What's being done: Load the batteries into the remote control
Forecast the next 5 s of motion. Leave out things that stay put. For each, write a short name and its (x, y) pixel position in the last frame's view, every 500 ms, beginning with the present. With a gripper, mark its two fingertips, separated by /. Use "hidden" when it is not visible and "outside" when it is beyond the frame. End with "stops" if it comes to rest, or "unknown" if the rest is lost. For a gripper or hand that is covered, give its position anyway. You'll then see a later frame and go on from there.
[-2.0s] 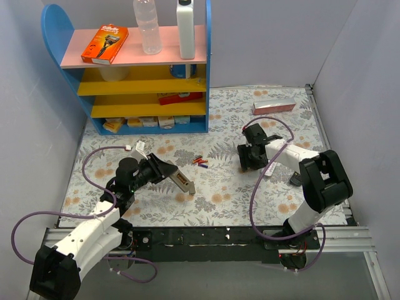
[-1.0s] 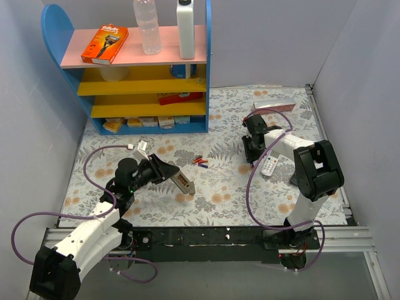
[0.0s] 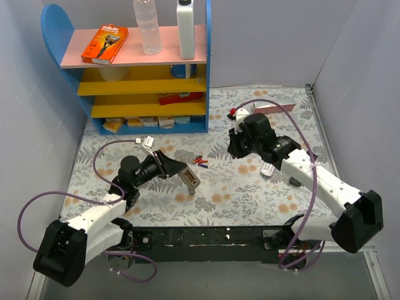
grey remote control: (188, 174) (197, 163) (198, 160) (197, 156) (196, 157) (195, 158) (195, 159) (195, 160) (194, 161) stops
blue-purple battery: (234, 157) (210, 157) (206, 156) hidden hidden hidden hidden hidden hidden hidden (194, 162)
robot's left gripper: (184, 164)/(186, 164) (194, 153)/(196, 153) (195, 150)/(197, 150) (194, 146)/(196, 146) (193, 147)/(195, 147) (193, 148)/(194, 147) (192, 149)/(194, 148) (192, 150)/(194, 149) (191, 152)/(194, 151) stops
robot's right gripper: (229, 149)/(229, 149) (205, 148)/(205, 148) (202, 143)/(203, 143) (194, 154)/(194, 154) (193, 156)/(194, 155) (194, 156)/(195, 155) (195, 156)/(196, 155) (194, 157)/(195, 156) (195, 158)/(195, 157) (194, 160)/(196, 159) (194, 162)/(196, 160)

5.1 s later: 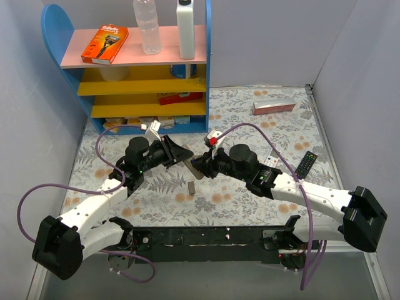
robot's right gripper: (193, 163)/(196, 159) (197, 166)/(203, 160) (197, 170)/(204, 162) (194, 169)/(200, 158) (199, 169)/(202, 158) (194, 169)/(194, 159) (191, 168)/(191, 162) (190, 167)/(190, 162) (191, 165)/(191, 163) (192, 166)/(192, 163) (194, 170)/(194, 167)

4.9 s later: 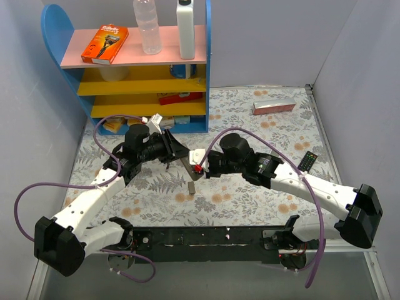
grey remote control: (190, 163) (189, 163) (186, 167) (186, 167) (186, 166) (182, 175) (177, 184) (176, 184) (174, 186) (174, 186) (180, 179)
blue-purple battery: hidden hidden (189, 171) (189, 169) (188, 168) (185, 177) (181, 186) (179, 187) (178, 189) (178, 189) (183, 181)
black battery: hidden hidden (198, 157) hidden hidden hidden hidden (198, 157) (198, 157) (196, 156) (193, 148)
robot's left gripper: (189, 153)/(192, 152) (187, 154)/(190, 153) (184, 158)/(187, 158) (184, 157)/(187, 157) (184, 157)/(187, 157) (182, 157)/(185, 156) (174, 177)/(177, 175) (172, 177)/(175, 175) (170, 179)/(173, 177) (170, 178)/(173, 177) (173, 170)/(176, 169)
robot's right gripper: (193, 170)/(193, 167) (193, 170)/(194, 166) (192, 176)/(198, 163) (188, 173)/(196, 163) (189, 170)/(193, 165) (186, 171)/(193, 163) (193, 164)/(201, 155) (206, 171)/(210, 166) (207, 172)/(211, 167) (205, 167)/(206, 166) (210, 168)/(210, 168)

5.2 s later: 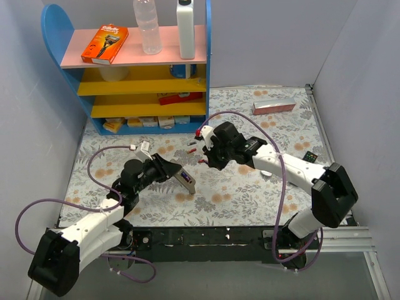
grey remote control: (182, 176) (190, 171) (193, 171) stops
blue-purple battery: (186, 177) (192, 172) (195, 171) (196, 172) hidden (202, 174) (201, 172) hidden hidden hidden hidden
blue-purple battery: (206, 163) (198, 172) (196, 173) (196, 172) hidden (200, 175) (200, 173) hidden hidden hidden hidden
red-orange battery: (192, 151) (190, 146) (187, 143) (186, 142) stops
black battery: (192, 143) (190, 137) (189, 135) (188, 134) hidden hidden (188, 134) stops
robot's left gripper: (178, 166)/(181, 165) (186, 160)/(188, 160) (191, 160)/(193, 160) (191, 161)/(193, 160) (192, 163)/(193, 162) (192, 163)/(193, 162) (195, 161)/(196, 159) stops
robot's right gripper: (209, 165)/(209, 165) (200, 177)/(200, 177) (201, 178)/(201, 178) (198, 177)/(199, 176) (195, 175)/(199, 171) (202, 174)/(203, 167) (205, 178)/(205, 174) (204, 179)/(204, 176) (204, 180)/(204, 178) (203, 179)/(203, 178) (201, 177)/(201, 177)

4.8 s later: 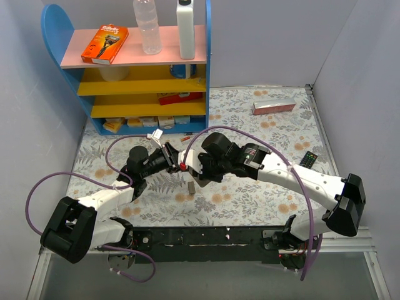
grey remote control: (196, 171) (193, 171) (187, 171) (175, 172) (161, 176) (156, 180) (157, 180) (165, 181) (178, 182) (185, 180) (186, 178)
blue-purple battery: hidden hidden hidden (179, 172) (166, 178) (161, 181) (163, 181) (170, 182) (183, 183) (189, 182) hidden
blue-purple battery: hidden hidden hidden (178, 174) (165, 179) (160, 182) (161, 182) (169, 184) (181, 185) (188, 184) hidden
robot's left gripper: (195, 161)/(196, 159) (192, 161)/(194, 159) (187, 161)/(189, 160) (169, 163)/(172, 162) (155, 168)/(158, 166) (149, 172)/(152, 170) (150, 173)/(153, 171) (160, 173)/(163, 171) (175, 176)/(177, 175) (183, 170)/(185, 169) (183, 168)/(185, 167)
robot's right gripper: (201, 178)/(201, 177) (198, 177)/(198, 177) (189, 174)/(189, 174) (187, 173)/(195, 160) (191, 190)/(204, 181) (187, 197)/(200, 190) (189, 195)/(197, 190) (198, 193)/(202, 191) (206, 183)/(209, 179) (195, 179)/(198, 175) (196, 183)/(198, 179)

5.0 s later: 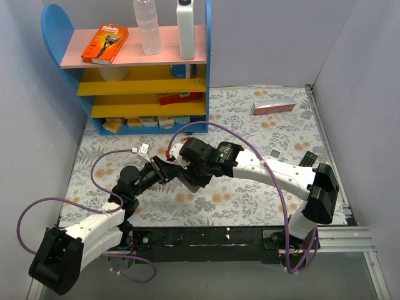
robot's right gripper: (196, 183)/(198, 179) (195, 184)/(197, 179) (196, 183)/(199, 179) (195, 184)/(197, 179) (196, 181)/(198, 177) (196, 181)/(198, 176) (196, 181)/(198, 176) (195, 180)/(198, 176) (195, 180)/(198, 176) (191, 182)/(196, 174) (187, 181)/(199, 164)

